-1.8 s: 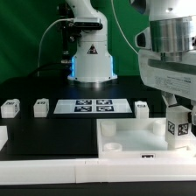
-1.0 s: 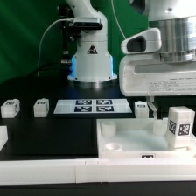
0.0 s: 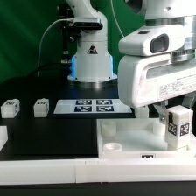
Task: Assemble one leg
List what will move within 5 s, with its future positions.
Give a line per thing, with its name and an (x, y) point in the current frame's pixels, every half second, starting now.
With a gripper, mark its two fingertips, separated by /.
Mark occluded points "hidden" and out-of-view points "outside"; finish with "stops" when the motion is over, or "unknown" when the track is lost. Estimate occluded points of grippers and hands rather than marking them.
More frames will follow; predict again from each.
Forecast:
gripper: (167, 122)/(184, 117) (169, 121)/(182, 117) (168, 120)/(185, 118) (171, 118)/(187, 120) (176, 117)/(187, 121) (173, 115)/(193, 123) (162, 118)/outside (159, 122)/outside (158, 124)/(189, 117) (167, 122)/(181, 119) (167, 121)/(184, 120)

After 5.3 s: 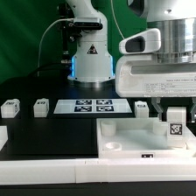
gripper: (168, 120)/(186, 121) (172, 119)/(186, 122) (177, 118)/(185, 123) (168, 116)/(194, 125) (160, 120)/outside (158, 123)/(194, 119) (163, 123)/(185, 119) (167, 122)/(182, 120) (169, 121)/(186, 121) (173, 119)/(187, 122) (177, 118)/(184, 123)

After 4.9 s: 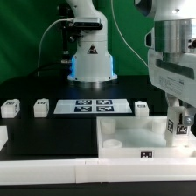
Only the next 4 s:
white table leg: (179, 127) (177, 127) (176, 127) (176, 127) (176, 127) (176, 127) (173, 127) (159, 126) (157, 126)
white square tabletop: (145, 138) (144, 138) (144, 138) (144, 138) (144, 138) (144, 138) (141, 137) (128, 133) (127, 136)
gripper: (177, 118)/(185, 123) (175, 115)/(189, 126) (167, 116)/outside (159, 119)/outside (158, 121)/(193, 119) (167, 121)/(184, 120) (164, 120)/(182, 121) (150, 117)/(166, 121) (142, 114)/(169, 123)

